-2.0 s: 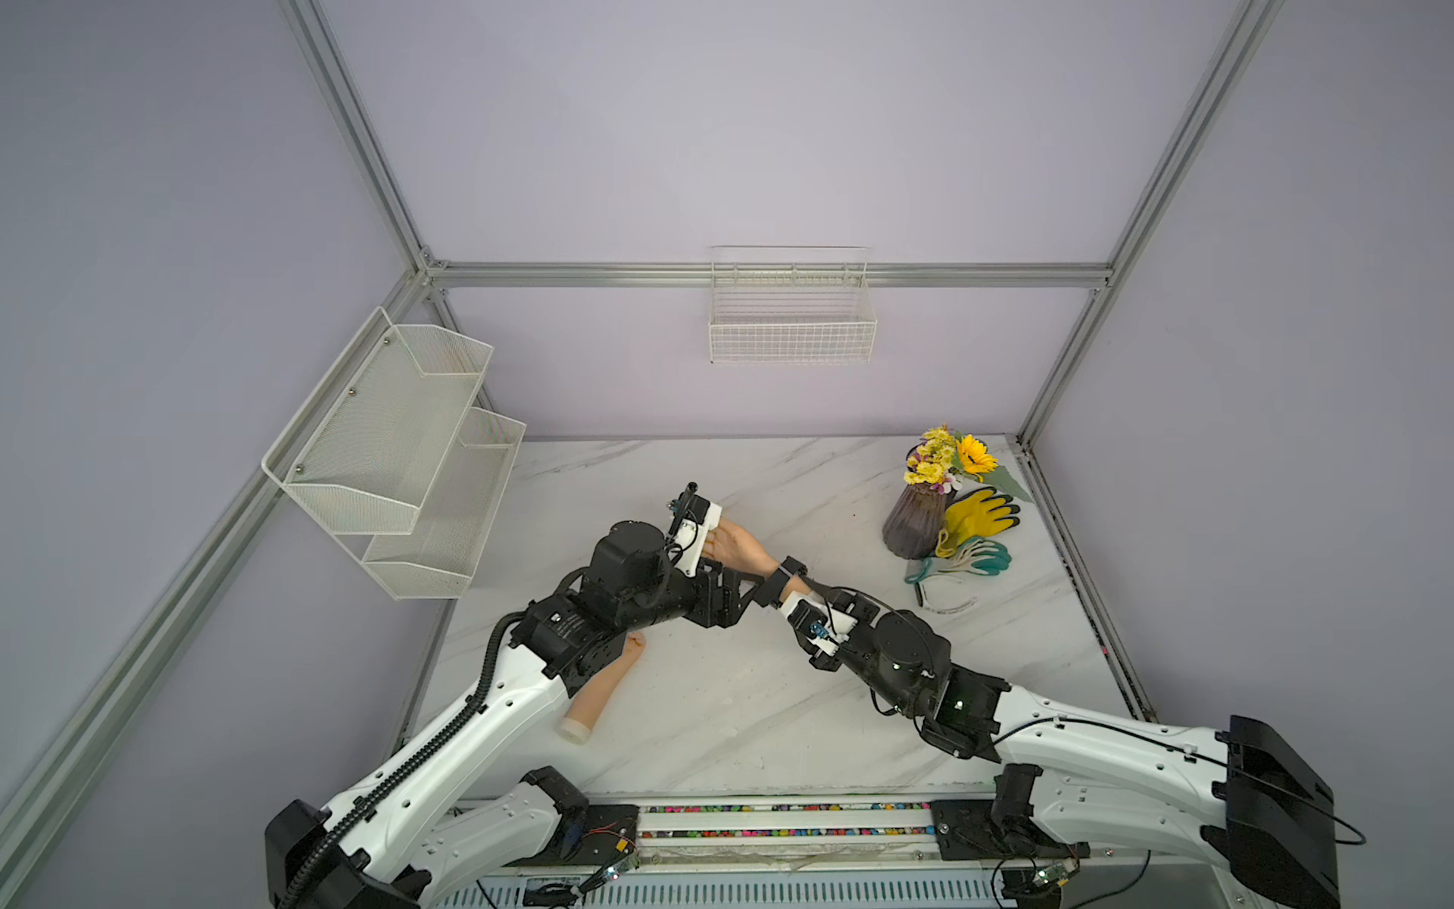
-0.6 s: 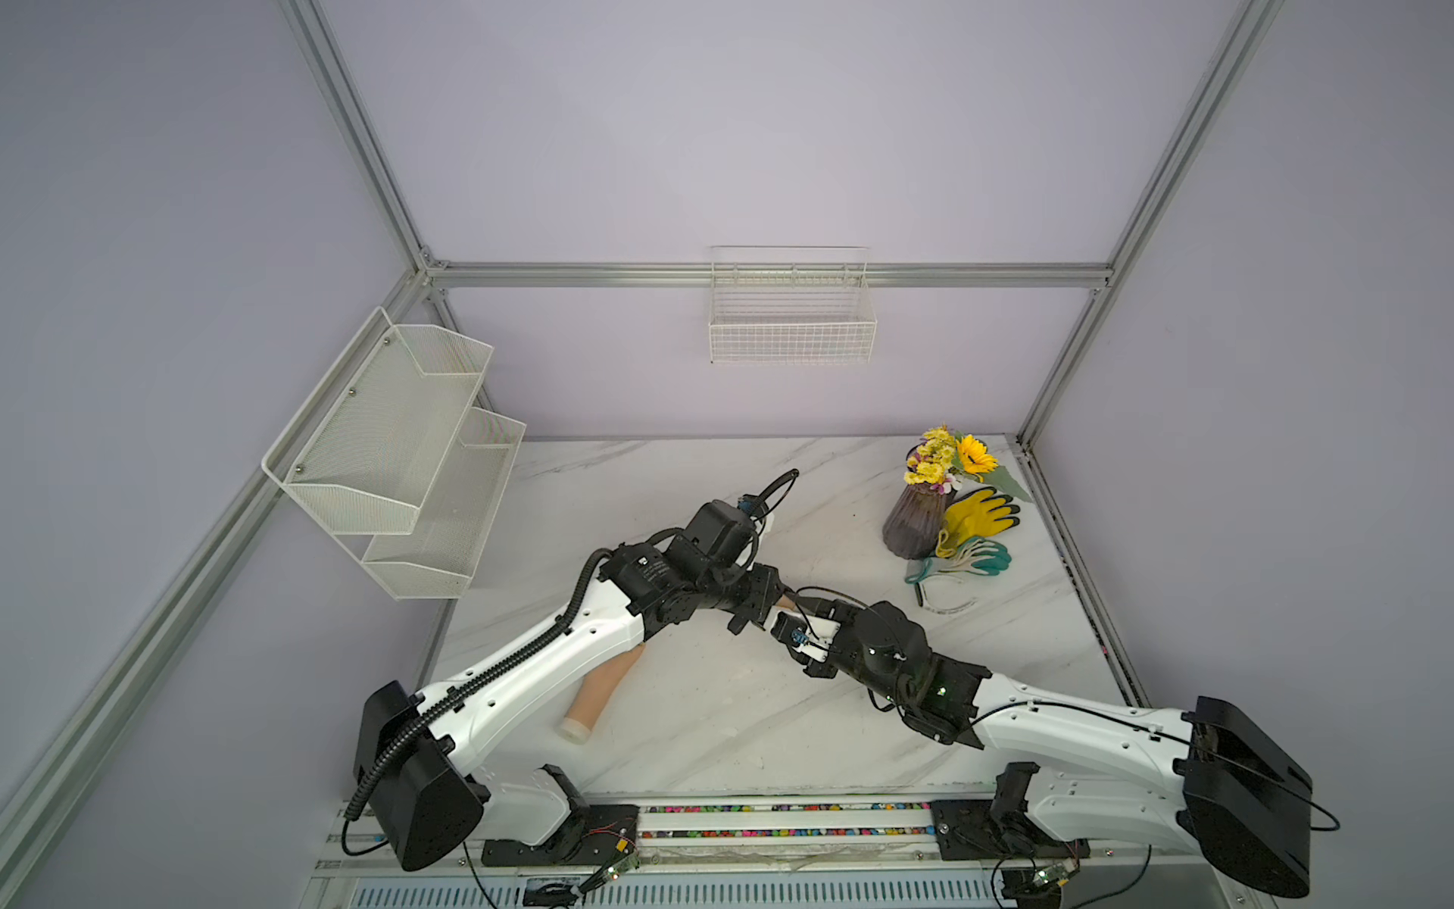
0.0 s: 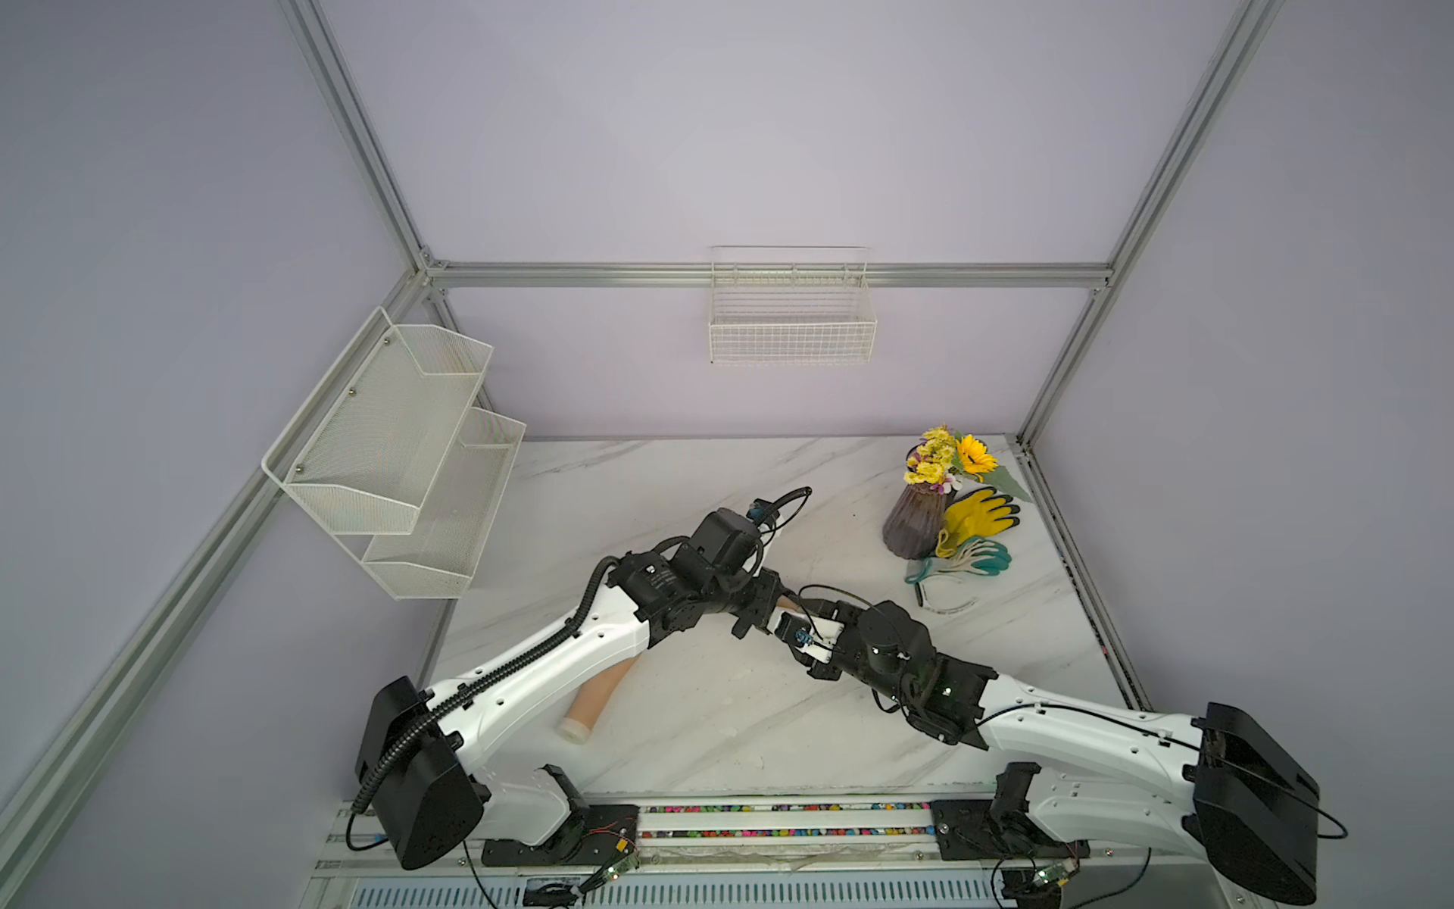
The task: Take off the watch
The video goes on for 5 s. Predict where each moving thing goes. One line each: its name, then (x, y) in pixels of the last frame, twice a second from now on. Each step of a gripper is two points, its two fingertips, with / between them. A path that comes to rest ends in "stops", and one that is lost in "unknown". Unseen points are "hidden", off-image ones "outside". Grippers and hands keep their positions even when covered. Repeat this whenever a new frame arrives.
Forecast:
mannequin hand: (750, 584) (753, 582) (757, 580) (754, 583) (747, 588) (749, 605) (747, 619) (745, 628) stops
black wristwatch: (768, 593) (775, 590) (783, 587) (778, 594) (764, 607) (770, 631) (770, 640) stops
robot's left gripper: (767, 587)/(783, 594) (772, 592)/(788, 601) (772, 602)/(782, 607) (762, 588)/(771, 591) (742, 589)/(751, 591) (755, 635)/(763, 638) (753, 641)/(762, 644) (754, 640)/(762, 644) (756, 639)/(763, 642) (752, 626)/(776, 637) (757, 619)/(783, 632)
robot's right gripper: (779, 623)/(791, 596) (783, 619)/(796, 593) (791, 609)/(806, 584) (788, 593)/(806, 572) (762, 594)/(782, 585) (767, 651)/(787, 645) (826, 550)/(874, 520) (779, 615)/(785, 585) (771, 628)/(771, 606) (801, 596)/(811, 570) (807, 587)/(821, 562)

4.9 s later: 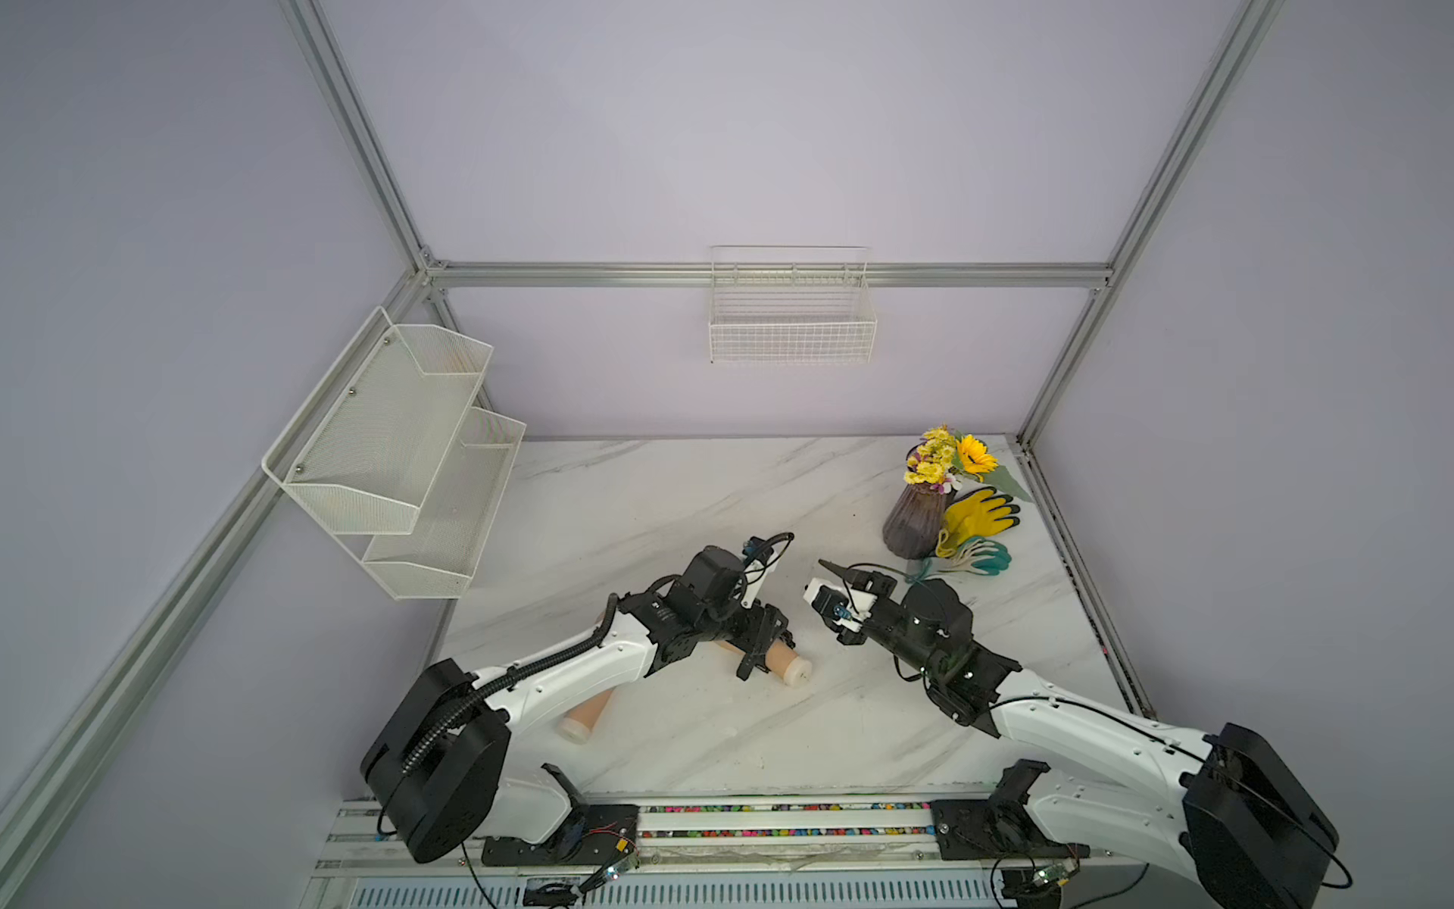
mannequin hand: (745, 632) (745, 632) (752, 629) (749, 628) (741, 625) (731, 621) (718, 620) (685, 617) (697, 619) (716, 622) (704, 618)
black wristwatch: (770, 648) (772, 645) (775, 641) (770, 641) (763, 639) (754, 637) (737, 638) (723, 640) (730, 642) stops
robot's left gripper: (760, 611)/(786, 624) (755, 632)/(777, 642) (764, 635)/(774, 640) (767, 636)/(777, 642) (763, 634)/(773, 639) (759, 634)/(769, 640) (740, 632)/(750, 638) (717, 627)/(728, 631) (720, 623)/(731, 627) (741, 633)/(750, 639) (735, 636)/(744, 642)
robot's right gripper: (807, 588)/(821, 562) (807, 588)/(821, 562) (800, 611)/(808, 584) (789, 633)/(790, 608) (774, 633)/(773, 614) (767, 632)/(766, 624) (749, 626)/(749, 625) (719, 604)/(720, 603) (743, 593)/(744, 591) (744, 626)/(747, 611) (762, 636)/(762, 620)

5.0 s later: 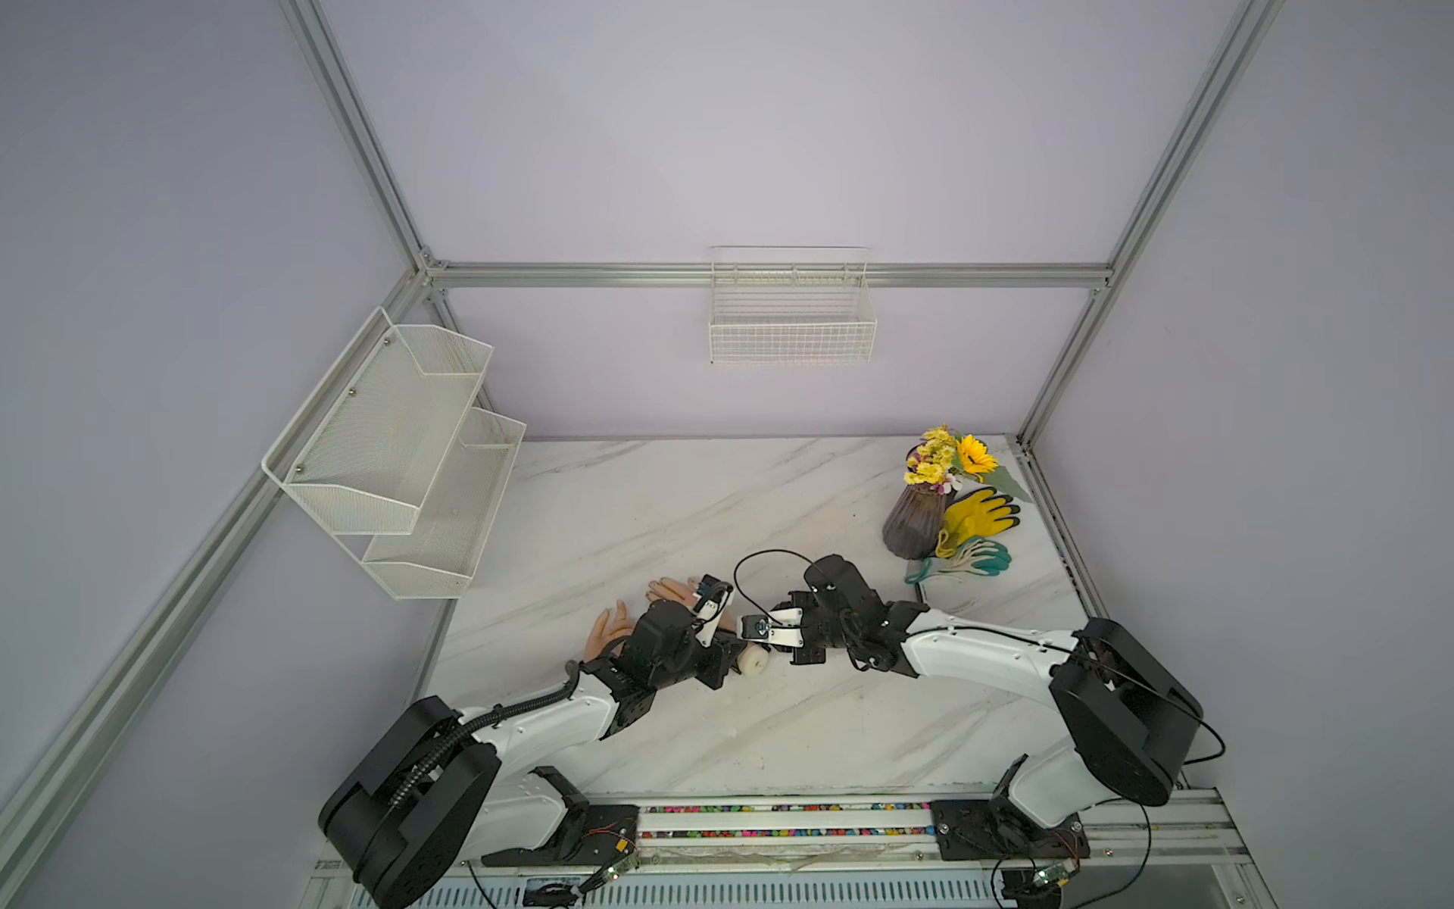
black wristwatch: (738, 648) (736, 645) (734, 645) (724, 640) (717, 634) (715, 631) (715, 627) (723, 621) (736, 614) (738, 620) (732, 625)
robot's right gripper: (762, 636)/(762, 620) (753, 638)/(751, 620) (744, 634)/(744, 625) (737, 623)/(737, 621) (732, 615)/(733, 613) (732, 613)/(732, 611) (732, 606)/(733, 604) (737, 598)/(738, 596) (757, 596)/(763, 585) (762, 608)/(769, 575) (749, 615)/(750, 585)

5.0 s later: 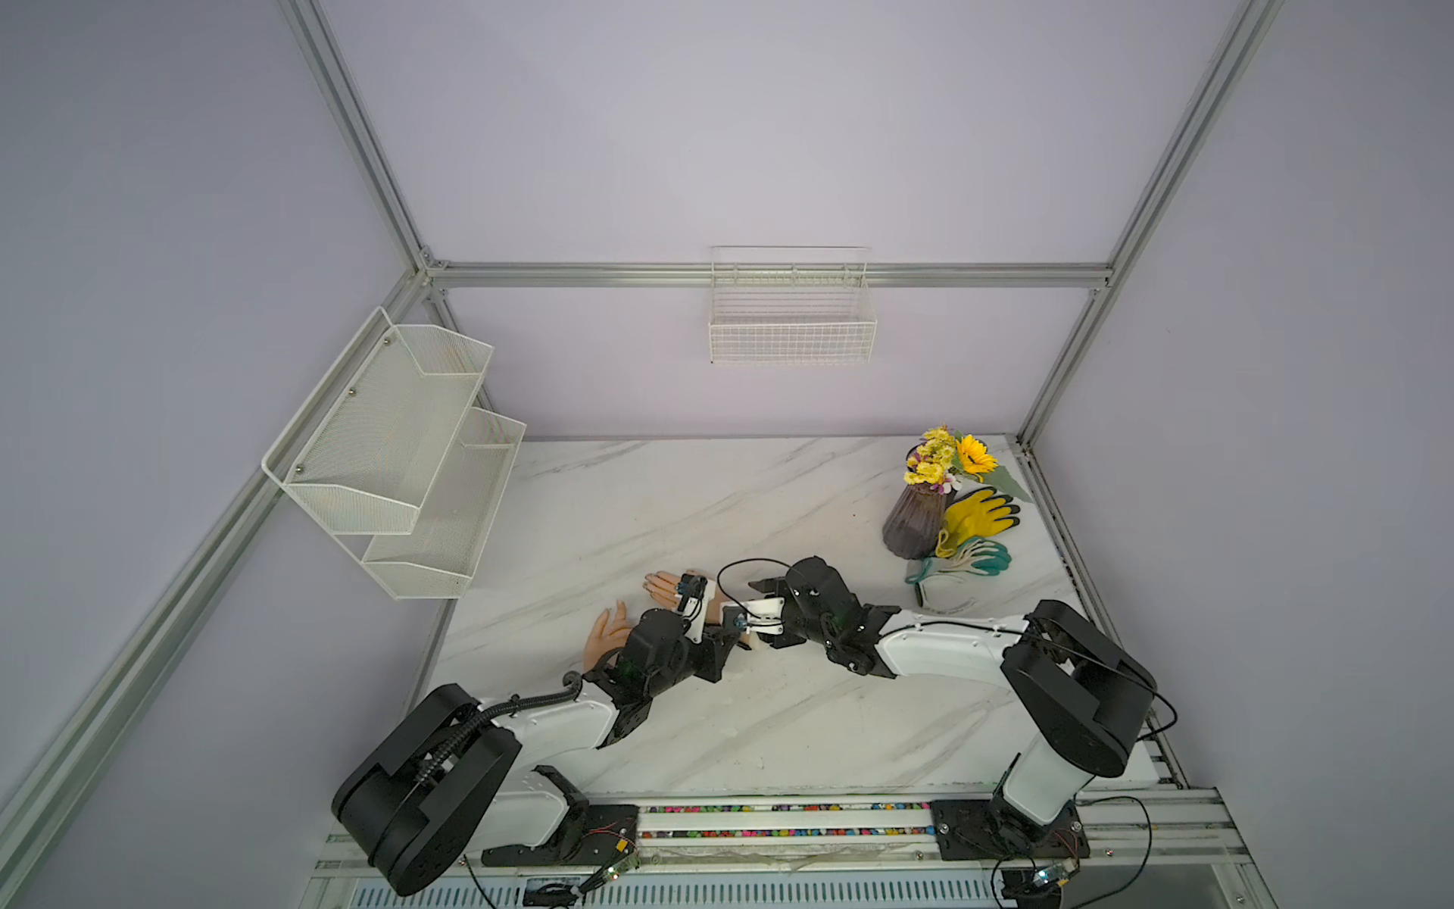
mannequin hand: (697, 604) (699, 606) (700, 607) (705, 610) (701, 610) (696, 605) (701, 593) (711, 572) (720, 554) stops
black wristwatch: (732, 625) (728, 627) (729, 627) (736, 625) (735, 623) (732, 621) (747, 614) (761, 609) (761, 595) (770, 581) (840, 602)
robot's left gripper: (729, 629)/(739, 633) (730, 631)/(739, 634) (725, 625)/(735, 627) (734, 625)/(743, 628) (727, 617)/(736, 620) (722, 615)/(732, 618) (722, 617)/(732, 619) (723, 624)/(732, 627) (723, 626)/(736, 629) (708, 590)/(750, 607) (645, 581)/(700, 582)
robot's right gripper: (749, 615)/(751, 585) (739, 608)/(739, 604) (726, 604)/(727, 602) (744, 609)/(745, 608) (743, 602)/(745, 601) (739, 603)/(741, 602) (741, 606)/(742, 605) (787, 580)/(788, 580) (792, 569)/(794, 569) (794, 549)/(796, 549) (879, 583)/(879, 585)

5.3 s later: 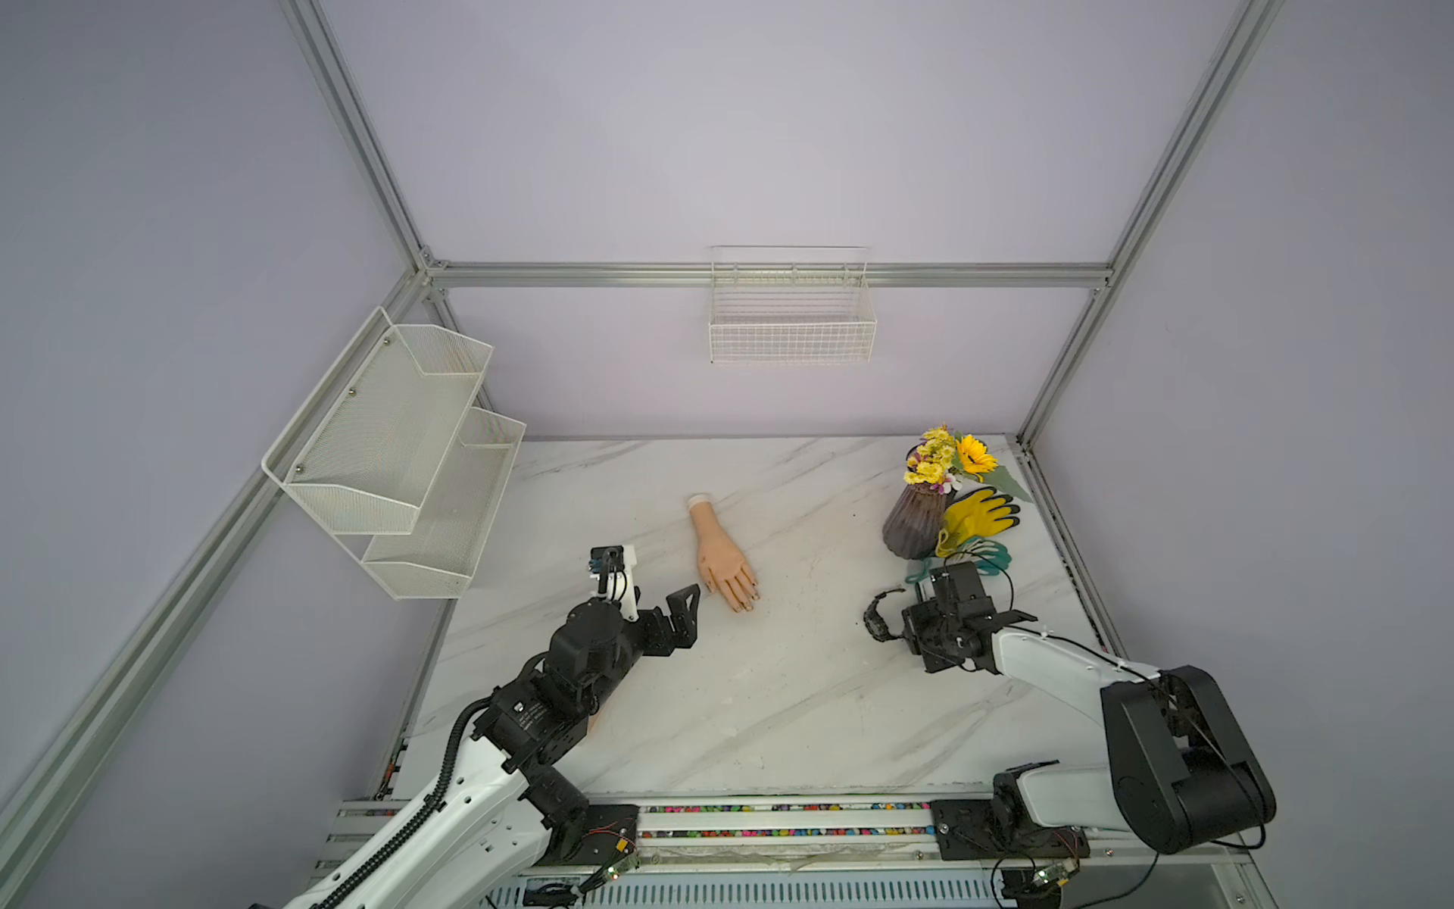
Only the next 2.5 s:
robot's left gripper: (641, 589)/(698, 589) (634, 590)/(692, 587) (577, 575)/(644, 570) (530, 582)/(593, 571) (531, 570)/(588, 559) (542, 562)/(598, 554)
robot's right gripper: (909, 633)/(909, 635) (943, 559)/(951, 586) (1047, 525)/(1088, 556) (994, 525)/(1050, 548) (983, 504)/(1039, 520) (982, 503)/(1038, 519)

